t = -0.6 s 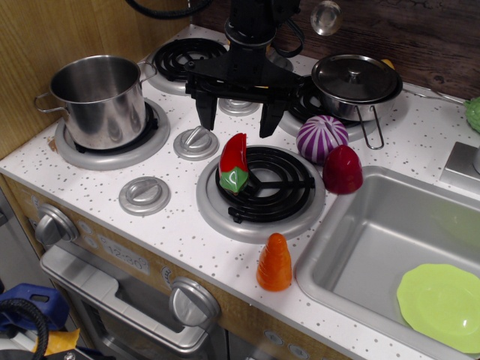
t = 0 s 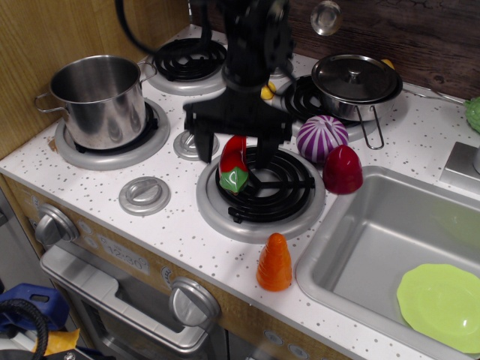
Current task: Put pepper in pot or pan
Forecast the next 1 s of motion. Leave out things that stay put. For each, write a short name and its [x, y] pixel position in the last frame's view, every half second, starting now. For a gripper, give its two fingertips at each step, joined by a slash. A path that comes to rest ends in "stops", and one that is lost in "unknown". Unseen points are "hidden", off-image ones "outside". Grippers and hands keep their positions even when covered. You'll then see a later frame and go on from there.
red toy pepper with green stem: [233, 164] [223, 150] [188, 105]
black gripper: [205, 162]/[263, 169] [195, 167]/[242, 172] [165, 116]/[205, 128]

